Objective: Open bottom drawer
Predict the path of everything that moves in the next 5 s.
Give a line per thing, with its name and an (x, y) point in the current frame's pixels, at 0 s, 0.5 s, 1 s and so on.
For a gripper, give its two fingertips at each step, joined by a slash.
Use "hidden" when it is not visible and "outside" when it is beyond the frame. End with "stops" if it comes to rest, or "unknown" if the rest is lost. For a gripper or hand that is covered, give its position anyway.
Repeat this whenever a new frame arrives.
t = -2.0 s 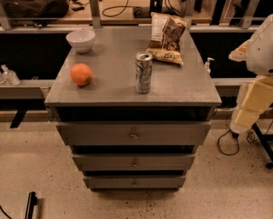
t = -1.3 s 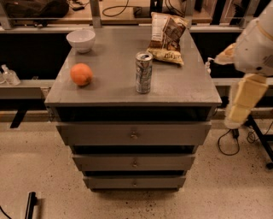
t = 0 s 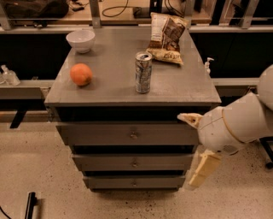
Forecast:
robot gripper: (178, 116)/(189, 188) (183, 125)/(196, 191) (191, 141)/(200, 203) (181, 146)/(193, 205) (171, 150)/(185, 207) (166, 169)/(176, 217) (166, 176)/(174, 217) (165, 175)/(171, 217) (166, 175)/(166, 216) stops

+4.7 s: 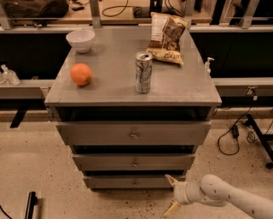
robot gripper: (166, 175)/(165, 216) (167, 176)/(166, 215) (168, 175)/(166, 212) (170, 172)/(167, 206) (171, 170)/(167, 201) (170, 170)/(165, 198) (167, 173)/(164, 193) (165, 178)/(164, 188) (164, 181)/(163, 193) (165, 177)/(164, 203) (168, 171)/(165, 207)

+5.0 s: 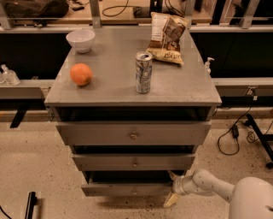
robot gripper: (168, 171)/(165, 207) (164, 176)/(162, 207) (161, 180)/(160, 204) (161, 185)/(160, 200) (160, 190)/(161, 197) (160, 190)/(161, 202) (160, 189)/(161, 207) (161, 182)/(165, 216) (160, 184)/(164, 216) (159, 188)/(161, 216) (160, 191)/(162, 217)

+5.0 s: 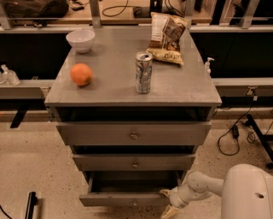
robot gripper: (160, 191)/(162, 217) (160, 195)/(162, 217) (160, 193)/(165, 217) (160, 189)/(169, 217) (159, 187)/(168, 217) (160, 184)/(166, 217) (160, 184)/(163, 210) (160, 187)/(161, 196) (159, 189)/(160, 191) (158, 189)/(158, 192) (156, 192)/(157, 195)

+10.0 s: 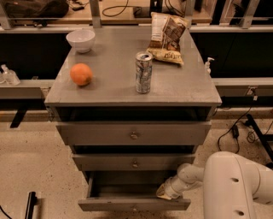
robot gripper: (157, 194)/(157, 196) (158, 194)/(159, 196) (159, 194)/(160, 196) (159, 192)/(160, 195) (157, 189)/(158, 191) (156, 190)/(157, 193) (156, 193)/(157, 195) (156, 195)/(157, 197) (156, 196)/(157, 198) (157, 198)/(158, 200) (158, 199)/(159, 202)

